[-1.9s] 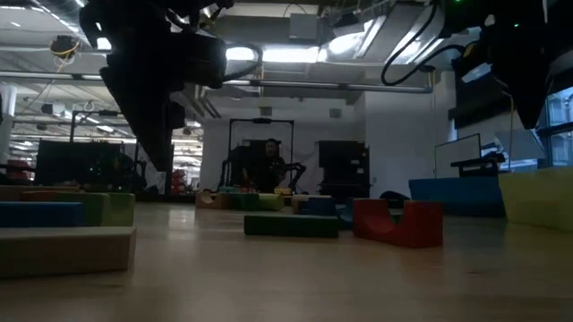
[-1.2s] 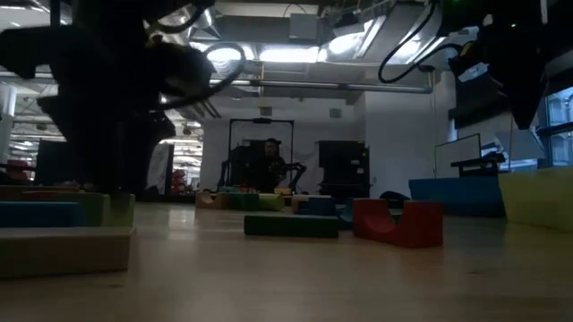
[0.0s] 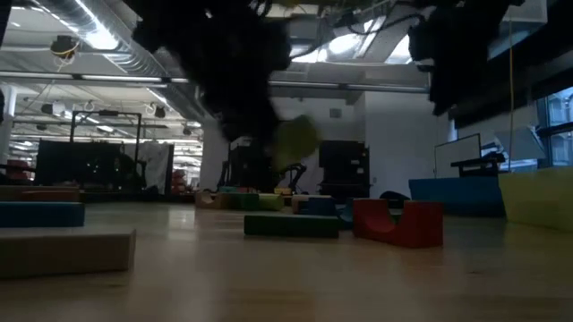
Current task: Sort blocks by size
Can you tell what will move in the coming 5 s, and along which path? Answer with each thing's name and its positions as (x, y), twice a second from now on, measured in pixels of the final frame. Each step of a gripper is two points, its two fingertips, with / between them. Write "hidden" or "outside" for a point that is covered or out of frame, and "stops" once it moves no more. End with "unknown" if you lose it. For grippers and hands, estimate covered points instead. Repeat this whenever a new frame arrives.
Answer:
yellow-green block: (293, 142) (326, 84) (358, 25) (372, 1) (375, 2) (379, 4) (425, 22) (555, 51) hidden hidden hidden
robot's left gripper: (285, 153)/(285, 151) (362, 30)/(363, 29) outside outside outside outside (358, 27)/(367, 17) (344, 82)/(349, 75) (340, 85)/(343, 79) (284, 97)/(283, 86) (274, 165)/(270, 162)
robot's right gripper: (432, 102)/(437, 115) (386, 31)/(387, 59) outside/(369, 17) outside/(376, 6) outside/(369, 10) outside/(363, 2) (404, 13)/(402, 40) outside outside outside outside

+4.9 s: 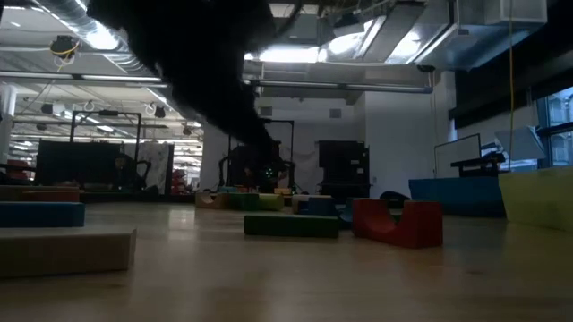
dark green long block: (291, 225) (295, 219) (295, 218) (324, 192) (374, 109) (428, 13) (433, 23) (438, 33) hidden hidden hidden
robot's left gripper: (273, 150)/(269, 145) (273, 213)/(267, 216) (275, 227)/(271, 232) (291, 214)/(291, 214) (380, 108)/(383, 105) (421, 32)/(424, 28) (424, 24)/(428, 19) (409, 55)/(418, 44) (307, 102)/(307, 95) (209, 146)/(206, 142) (93, 140)/(81, 135)
robot's right gripper: outside outside outside (550, 61)/(537, 75) (518, 8)/(497, 28) (470, 7)/(458, 23) (445, 5)/(433, 20) (441, 27)/(435, 33) (505, 111)/(499, 111) outside (566, 123)/(556, 123)

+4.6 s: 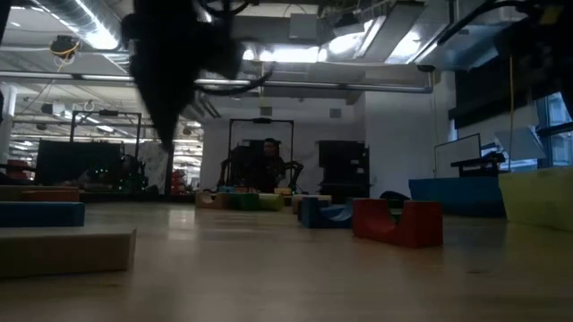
natural wood arch block: (34, 201) (34, 201) (34, 201) (24, 198) (21, 200) (18, 200) (7, 200) (30, 188) (162, 133) (340, 41) (360, 1)
red-orange block: (49, 206) (49, 206) (49, 206) (49, 206) (35, 204) (29, 204) (13, 205) (32, 206) (47, 207) stops
robot's left gripper: (173, 149)/(170, 147) (82, 138)/(75, 134) (56, 146)/(75, 142) (48, 186)/(74, 186) (53, 194)/(78, 195) (43, 197)/(67, 199) (43, 221)/(58, 224) (69, 214)/(83, 217) (197, 170)/(211, 162) (359, 48)/(367, 30) outside
robot's right gripper: outside (557, 122)/(547, 123) (531, 118)/(524, 120) (526, 118)/(519, 119) (525, 117)/(518, 119) (525, 117)/(518, 119) (524, 117)/(517, 119) (521, 117)/(514, 119) (513, 113)/(506, 116) (446, 61)/(440, 71) (394, 16)/(392, 27)

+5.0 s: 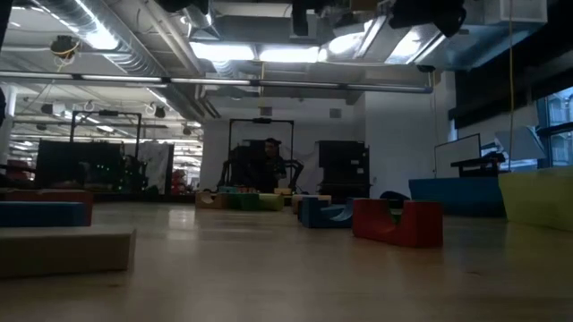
natural wood arch block: (360, 1) (362, 3) hidden hidden (505, 14) (560, 20) hidden hidden hidden hidden hidden
red-orange block: (47, 207) (47, 207) (47, 207) (47, 207) (47, 207) (47, 207) (47, 207) (47, 207) (47, 207) (47, 207) (142, 180)
robot's left gripper: outside outside outside outside outside (342, 25)/outside (269, 92)/(267, 65) (126, 141)/(102, 127) (96, 148)/(43, 137) (82, 200)/(15, 203) (92, 224)/(54, 229)
robot's right gripper: (394, 16)/(392, 27) outside/(382, 23) outside outside (395, 1)/(384, 23) outside outside outside outside outside outside

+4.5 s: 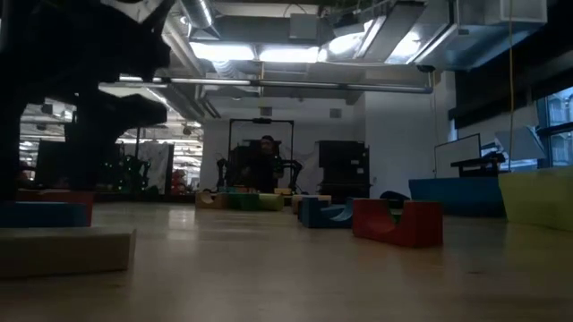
red-orange block: (47, 207) (142, 180) (237, 152) (353, 89) hidden hidden hidden hidden hidden hidden hidden
robot's left gripper: (82, 200)/(15, 203) (92, 224)/(54, 229) (146, 201)/(128, 205) (367, 83)/(373, 75) outside outside outside outside outside outside outside
robot's right gripper: outside outside outside (538, 5)/(513, 42) outside/(480, 10) outside outside outside outside outside outside

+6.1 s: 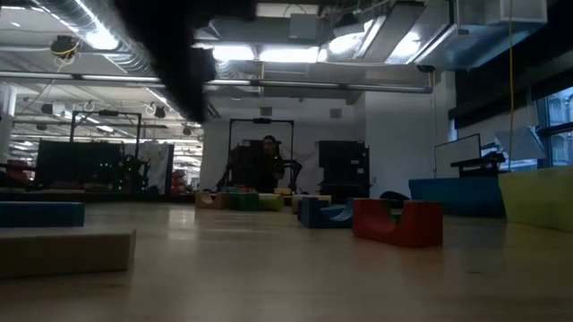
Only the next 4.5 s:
blue rectangular block: (34, 217) (34, 217) (34, 217) (47, 217) (61, 216) (267, 103) (363, 33) (372, 13) (381, 27) (389, 38)
robot's left gripper: (204, 117)/(194, 97) (43, 135)/outside (2, 198)/outside (2, 213)/outside (19, 235)/(6, 237) (271, 115)/(269, 110) (354, 53)/(355, 47) (367, 30)/(368, 24) (365, 37)/(367, 29) (342, 77)/(346, 57)
robot's right gripper: outside outside outside outside outside outside/(556, 68) (439, 16)/(424, 39) outside/(366, 7) outside/(375, 1) (412, 47)/(407, 52)

